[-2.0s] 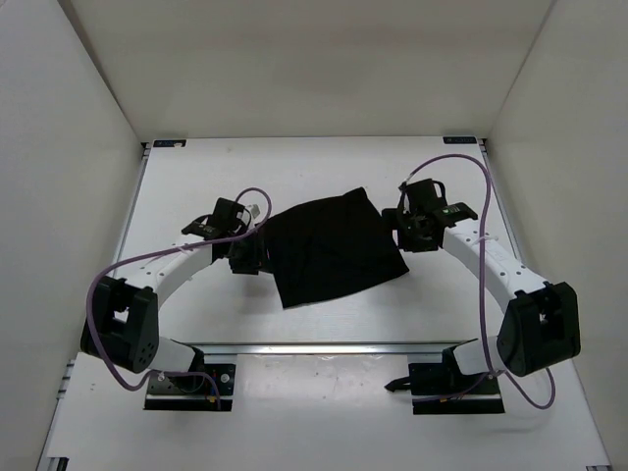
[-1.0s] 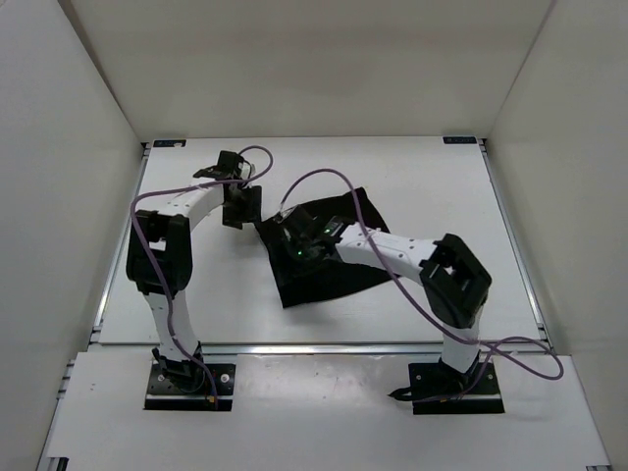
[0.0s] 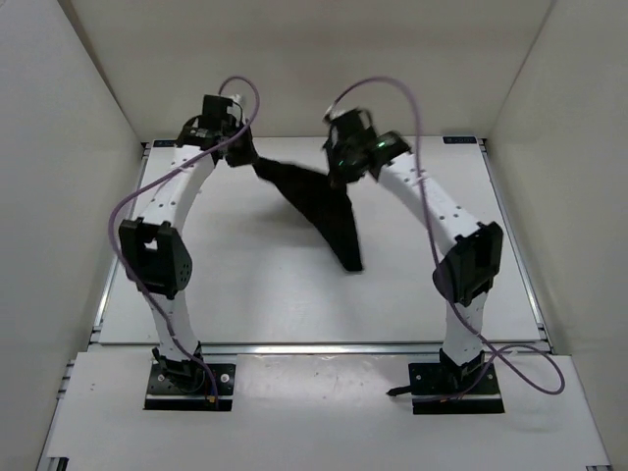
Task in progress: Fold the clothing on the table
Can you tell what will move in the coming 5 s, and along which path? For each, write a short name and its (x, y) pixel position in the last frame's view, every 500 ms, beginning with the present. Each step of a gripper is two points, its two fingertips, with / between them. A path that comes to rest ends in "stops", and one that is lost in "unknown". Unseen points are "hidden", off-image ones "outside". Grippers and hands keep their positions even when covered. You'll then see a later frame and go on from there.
black cloth: (320, 204) (321, 224) (322, 194) (320, 216) (318, 239) (318, 245) (320, 246) (325, 246) (333, 249) (344, 253) (344, 246)
robot's left gripper: (261, 161)/(261, 161) (264, 205)/(264, 205) (270, 139)/(270, 139) (277, 178)/(278, 177) (260, 279)/(276, 275) (258, 282)/(272, 278) (258, 277)/(274, 274) (271, 278)/(286, 275) (280, 280)/(293, 277) (290, 291)/(304, 288) (309, 274)/(309, 274)
robot's right gripper: (331, 187)/(331, 187) (355, 224)/(356, 224) (352, 151)/(352, 151) (360, 196)/(361, 196) (358, 282)/(372, 280) (346, 298)/(360, 297) (358, 293)/(358, 293) (367, 284)/(367, 284) (381, 281)/(381, 281) (392, 289)/(392, 289) (389, 273)/(389, 273)

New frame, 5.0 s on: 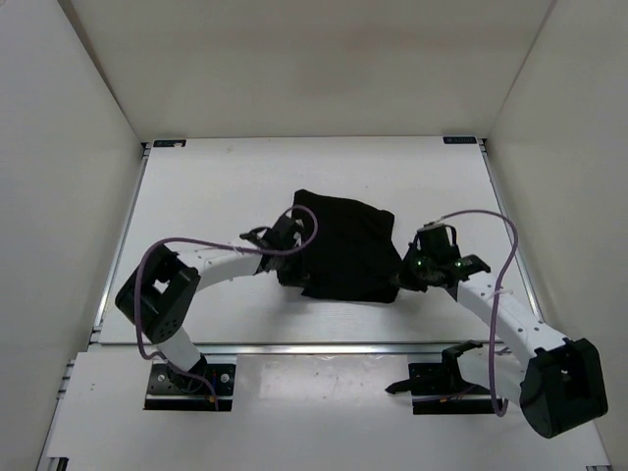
black cloth: (346, 248) (279, 181) (286, 226) (297, 235) (295, 235) (294, 235) (301, 225) (334, 195) (330, 185) (322, 197) (327, 208)
robot's left gripper: (308, 283)/(308, 283) (292, 131)/(292, 131) (292, 161)/(292, 161) (300, 184)/(300, 184) (300, 183)/(300, 183) (300, 184)/(300, 184) (297, 186)/(297, 186) (277, 153)/(277, 153) (275, 156)/(275, 156) (269, 131)/(269, 131) (277, 248)/(277, 248)
robot's right gripper: (390, 280)/(390, 280) (395, 168)/(395, 168) (345, 214)/(351, 215) (353, 237)/(355, 254) (336, 240)/(332, 264) (321, 242)/(318, 267) (316, 249)/(316, 249) (391, 154)/(391, 154) (396, 181)/(396, 181) (374, 130)/(374, 130) (377, 237)/(377, 237)

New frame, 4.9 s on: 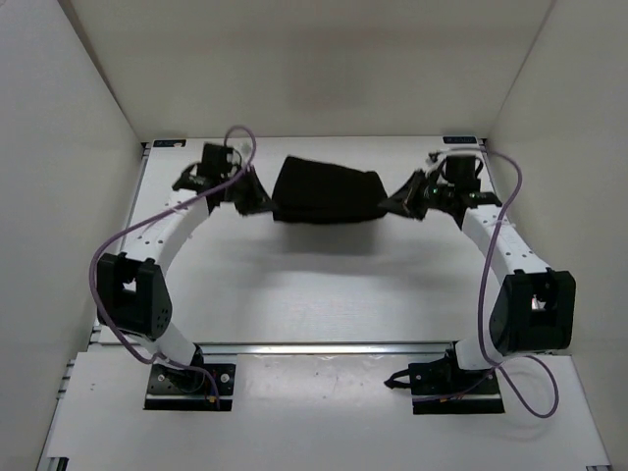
black cloth: (327, 192) (327, 262) (330, 274) (333, 268) (333, 263) (334, 256) stops
robot's left gripper: (278, 207)/(278, 207) (276, 303)/(276, 303) (275, 314)/(275, 314) (288, 275)/(288, 275) (288, 253)/(289, 252) (290, 234)/(292, 229) (278, 229)/(282, 218) (315, 244)/(315, 244) (323, 255)/(323, 255) (324, 238)/(324, 238) (312, 228)/(312, 228)
robot's right gripper: (379, 208)/(379, 208) (378, 297)/(378, 297) (381, 316)/(381, 316) (383, 299)/(383, 299) (381, 265)/(381, 265) (380, 239)/(380, 240) (391, 219)/(398, 229) (382, 239)/(382, 239) (378, 243)/(378, 243) (374, 251)/(374, 251) (366, 259)/(366, 259)

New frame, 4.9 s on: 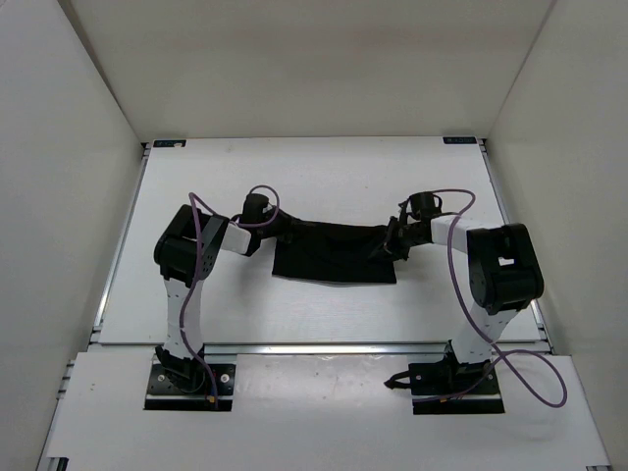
black cloth: (334, 253) (334, 253) (334, 253) (334, 253) (336, 254) (344, 260) (335, 261) (323, 262) (319, 263) stops
robot's left gripper: (313, 227)/(313, 227) (298, 213)/(298, 213) (281, 258)/(284, 252) (271, 262)/(279, 250) (272, 262)/(279, 255) (290, 270)/(290, 270) (296, 274)/(296, 274) (296, 274)/(296, 274) (296, 274)/(296, 274) (294, 276)/(295, 275) (270, 267)/(278, 258)
robot's right gripper: (368, 258)/(368, 258) (348, 244)/(348, 244) (355, 226)/(356, 227) (377, 243)/(396, 252) (387, 268)/(396, 271) (396, 274)/(396, 274) (369, 255)/(369, 255) (315, 244)/(315, 244) (299, 264)/(299, 264) (288, 268)/(293, 268) (305, 240)/(319, 242)

